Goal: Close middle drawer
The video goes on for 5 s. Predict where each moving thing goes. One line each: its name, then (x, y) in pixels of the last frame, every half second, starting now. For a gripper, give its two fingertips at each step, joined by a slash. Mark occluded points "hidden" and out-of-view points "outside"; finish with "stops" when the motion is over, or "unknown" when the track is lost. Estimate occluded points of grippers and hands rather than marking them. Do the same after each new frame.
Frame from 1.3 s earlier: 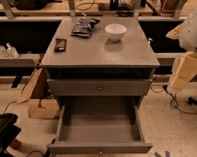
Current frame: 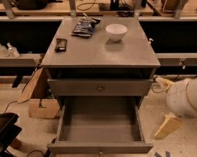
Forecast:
robot gripper: (156, 79)/(155, 137) (152, 91)/(149, 144) (147, 103)/(143, 152) (142, 117)/(138, 156) (136, 132)/(133, 153) (132, 147)/(131, 152) (132, 150)/(131, 153) (129, 151)/(129, 153) (126, 151)/(126, 154) (124, 151)/(124, 153) (123, 149)/(123, 152)

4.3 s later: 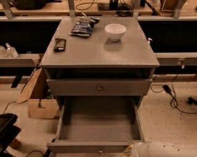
grey wooden drawer with knob: (100, 123) (100, 121) (100, 119) (100, 117) (100, 117) (99, 112) (100, 109) (100, 107) (100, 106) (100, 104) (99, 102)
robot gripper: (124, 151)/(124, 154) (123, 150)/(124, 152) (122, 147)/(122, 150) (121, 145)/(121, 148) (119, 143)/(119, 146) (117, 137)/(117, 139) (116, 132)/(116, 135) (115, 129)/(115, 132) (114, 126)/(114, 128) (114, 124)/(114, 126) (114, 120)/(114, 122)

